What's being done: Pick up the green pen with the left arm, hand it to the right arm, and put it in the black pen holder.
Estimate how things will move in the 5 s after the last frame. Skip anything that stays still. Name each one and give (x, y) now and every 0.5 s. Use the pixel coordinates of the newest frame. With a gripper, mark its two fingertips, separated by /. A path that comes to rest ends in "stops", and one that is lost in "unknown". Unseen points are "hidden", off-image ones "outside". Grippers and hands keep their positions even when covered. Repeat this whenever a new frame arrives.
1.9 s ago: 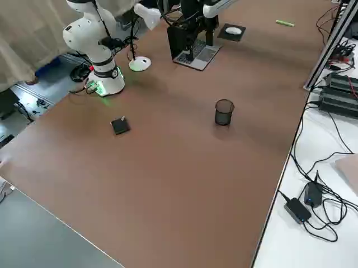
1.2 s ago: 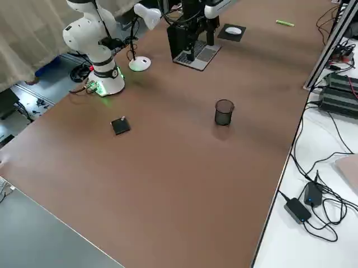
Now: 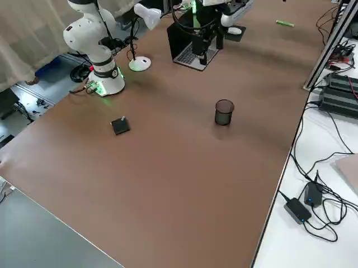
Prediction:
green pen: (285, 23) (285, 23) (285, 23) (285, 23) (285, 23) (292, 15) (300, 5) hidden hidden hidden hidden
robot's left gripper: (286, 2)/outside (284, 16)/(288, 12) (281, 23)/(285, 18) (280, 24)/(283, 20) (280, 25)/(282, 22) (282, 23)/(282, 22) (291, 11)/(292, 10) (292, 4)/(294, 3) outside outside outside
robot's right gripper: (203, 63)/(218, 49) (206, 63)/(220, 49) (205, 63)/(220, 50) (205, 63)/(220, 50) (205, 63)/(220, 50) (205, 63)/(219, 50) (205, 63)/(220, 49) (207, 61)/(222, 48) (220, 43)/(238, 34) (236, 27)/(254, 17) (245, 13)/(262, 4)

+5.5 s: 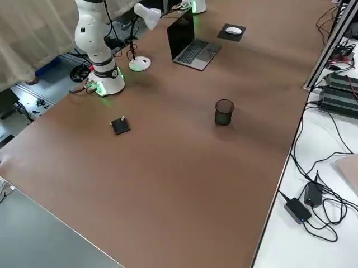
green pen: hidden hidden hidden hidden hidden hidden hidden (265, 2) (257, 25) (250, 50) (247, 76)
robot's right gripper: (245, 3)/outside outside outside outside outside outside outside (263, 8)/(266, 6) (263, 25)/(265, 22) (262, 43)/(263, 41) (261, 67)/(262, 64)

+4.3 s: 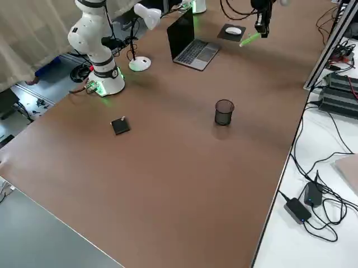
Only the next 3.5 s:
green pen: (252, 39) (248, 65) (244, 84) (237, 92) (230, 101) (227, 106) stops
robot's right gripper: (264, 36)/(265, 33) (263, 58)/(263, 55) (254, 83)/(255, 80) (243, 98)/(244, 95) (240, 99)/(240, 97) (237, 103)/(238, 100) (238, 104)/(241, 90) (240, 83)/(245, 68)

